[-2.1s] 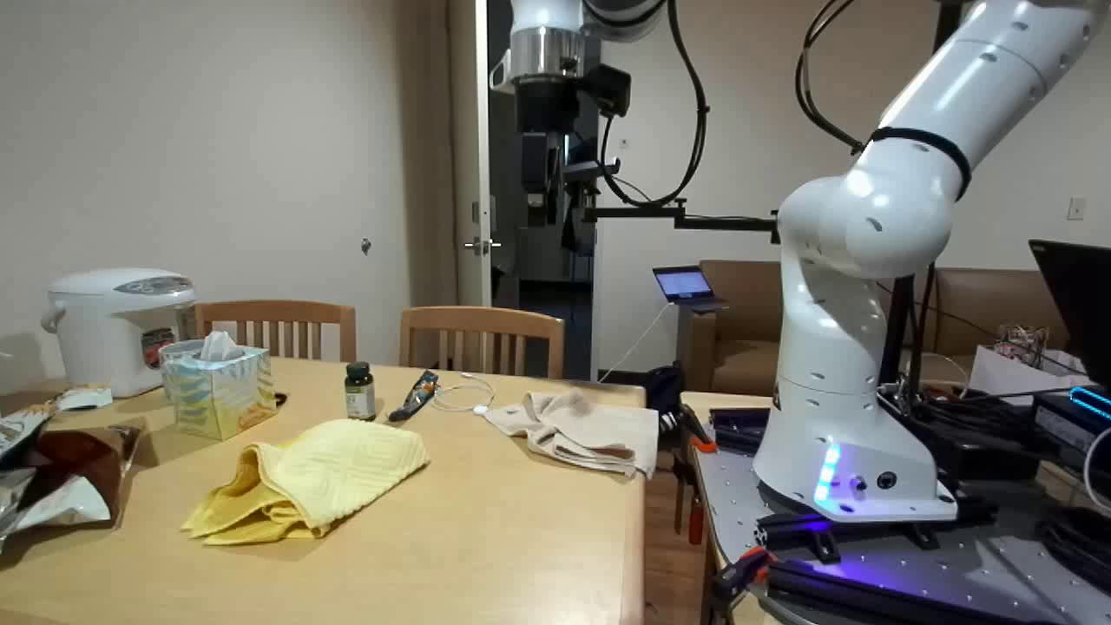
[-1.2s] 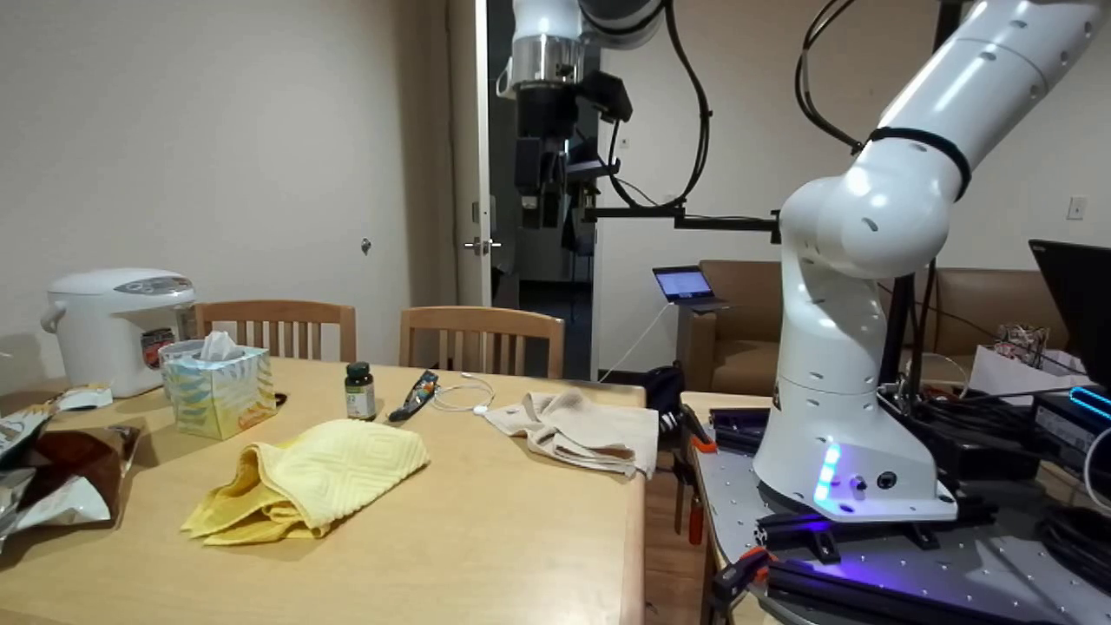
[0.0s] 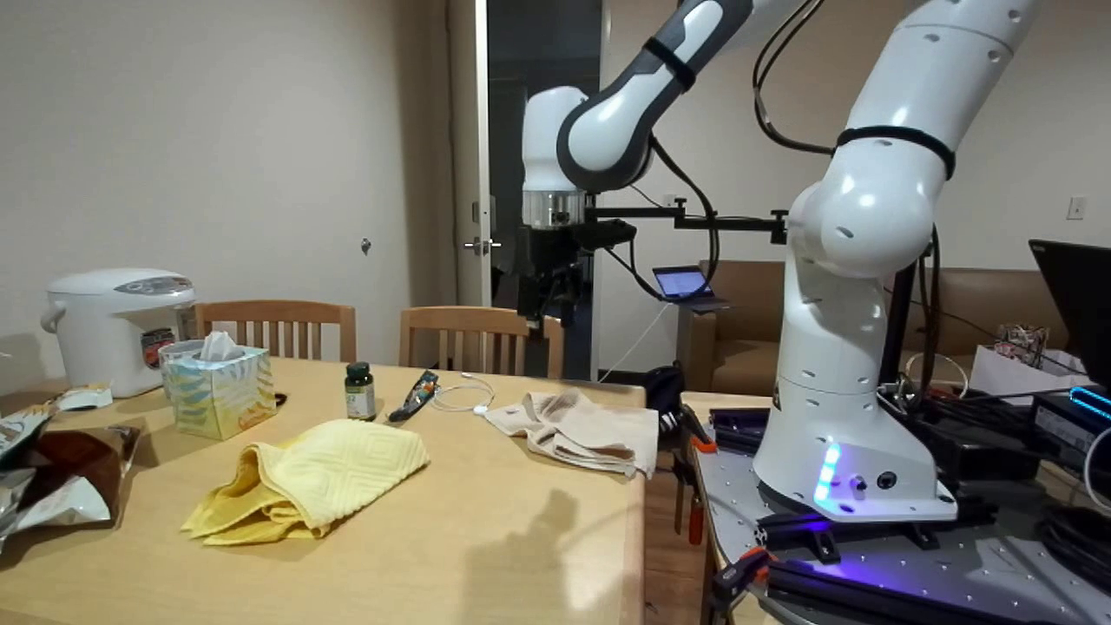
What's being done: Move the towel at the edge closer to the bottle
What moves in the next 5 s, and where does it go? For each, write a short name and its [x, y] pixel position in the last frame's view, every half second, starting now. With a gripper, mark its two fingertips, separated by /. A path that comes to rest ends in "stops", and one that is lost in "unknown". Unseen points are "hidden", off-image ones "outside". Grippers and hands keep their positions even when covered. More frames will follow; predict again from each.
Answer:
gripper: [567, 327]/[538, 342] [563, 330]/[534, 345] [566, 359]/[531, 373] [564, 384]/[524, 388] [584, 397]/[548, 409] [588, 393]/[558, 414] [581, 392]/[551, 413] [573, 390]/[542, 410] [560, 393]/[528, 411] [560, 398]/[524, 412] [554, 407]/[510, 410]

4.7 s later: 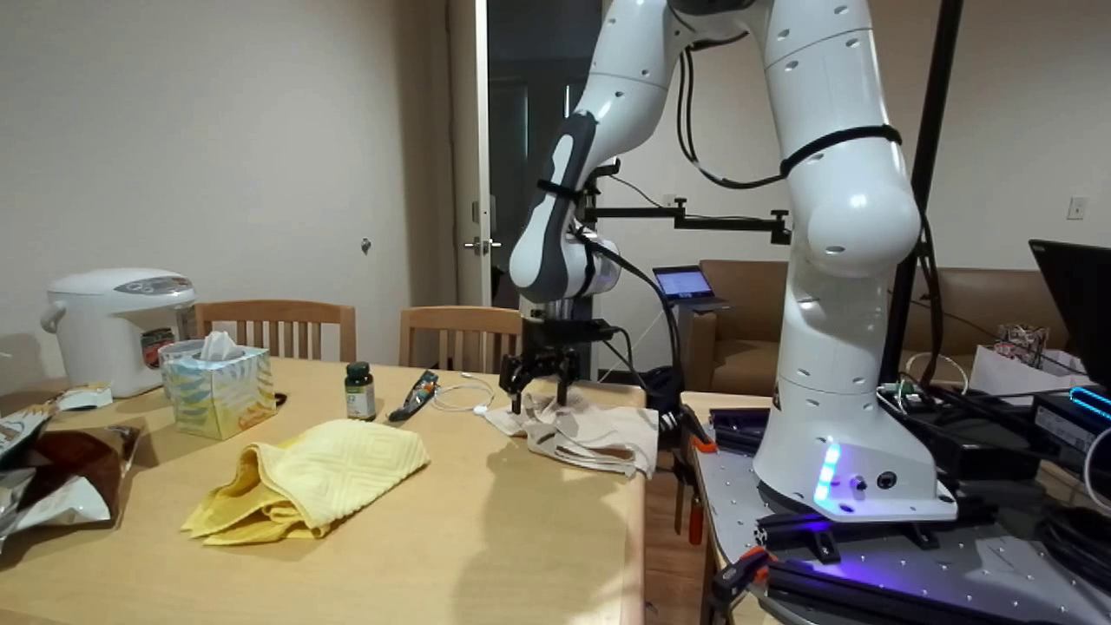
gripper: [560, 405]/[518, 413] [561, 406]/[518, 411] [565, 404]/[524, 413] [552, 410]/[527, 416] [541, 414]/[537, 415] [553, 413]/[532, 418] [558, 410]/[527, 419] [547, 415]/[537, 418] [542, 416]/[541, 416] [553, 413]/[532, 419] [557, 407]/[519, 420]

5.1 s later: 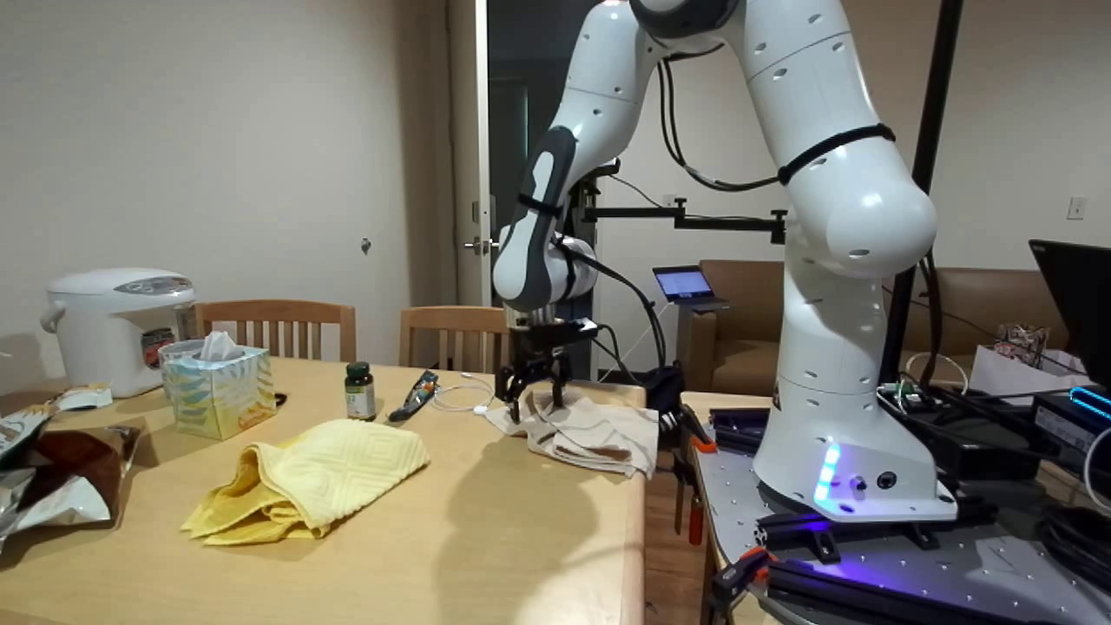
beige towel: [578, 432] [578, 432] [578, 432] [592, 436] [603, 438] [594, 431] [577, 422] [539, 411] [502, 399] [502, 419] [503, 424]
gripper: [557, 406]/[518, 419] [549, 413]/[526, 421] [540, 419]/[537, 420] [551, 419]/[550, 419] [581, 412]/[580, 412] [570, 388]/[569, 388] [550, 369]/[549, 369] [509, 339]/[508, 340] [476, 314]/[475, 315] [470, 304]/[459, 306] [480, 298]/[453, 302]

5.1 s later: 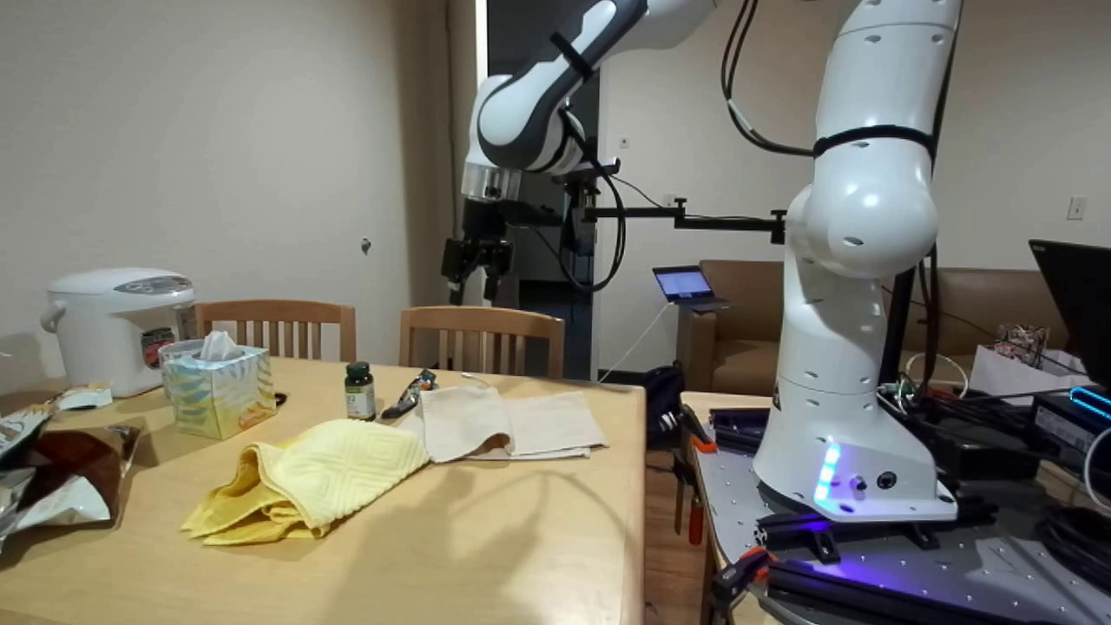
gripper: [488, 300]/[457, 305] [506, 309]/[474, 317] [504, 314]/[472, 321] [496, 322]/[462, 329] [483, 310]/[454, 324] [470, 299]/[443, 314] [465, 311]/[442, 322] [452, 328]/[432, 337] [454, 355]/[433, 367] [444, 386]/[412, 393] [443, 405]/[401, 407]

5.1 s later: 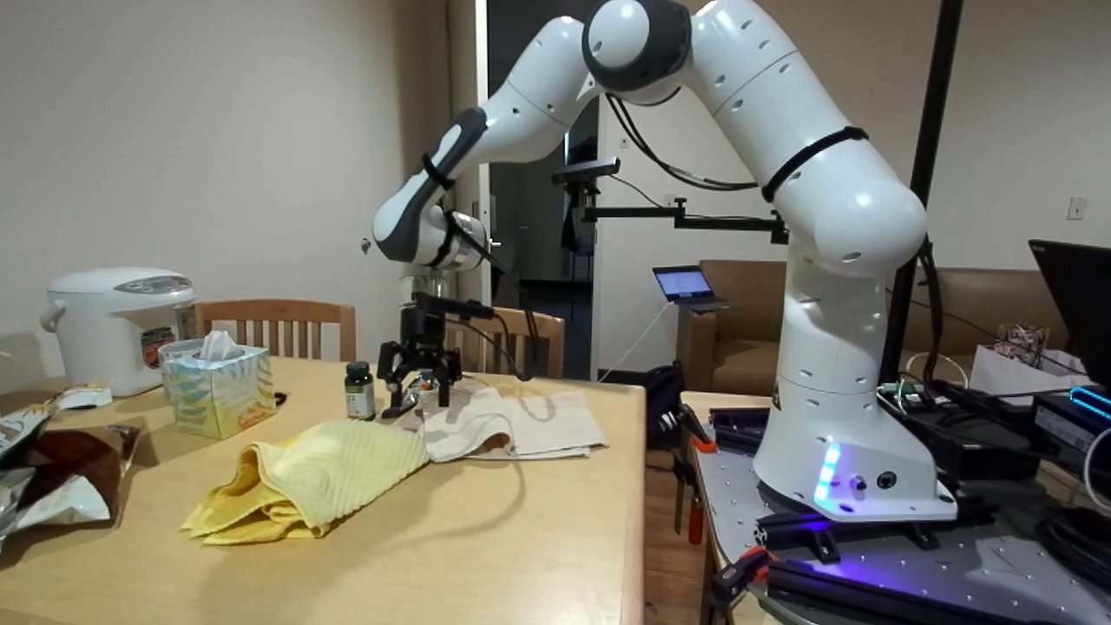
gripper: [444, 407]/[400, 409] [445, 414]/[397, 415] [449, 417]/[399, 421] [455, 419]/[405, 424] [454, 416]/[405, 424] [449, 413]/[400, 421] [453, 418]/[404, 427] [451, 423]/[402, 433] [436, 428]/[405, 435] [440, 426]/[402, 433] [447, 424]/[398, 434]

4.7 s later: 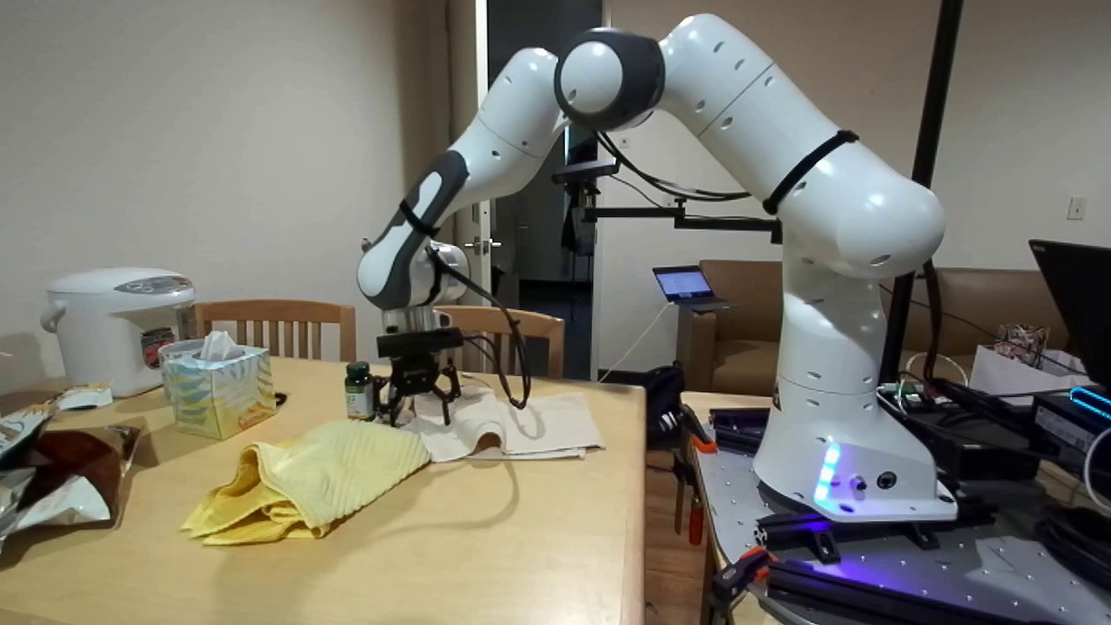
gripper: [446, 424]/[398, 433] [446, 424]/[397, 434] [444, 423]/[395, 433] [440, 429]/[403, 436] [449, 426]/[400, 436] [451, 425]/[403, 435] [455, 419]/[407, 428] [451, 415]/[401, 423] [452, 419]/[403, 427] [445, 429]/[419, 434] [435, 433]/[433, 434]

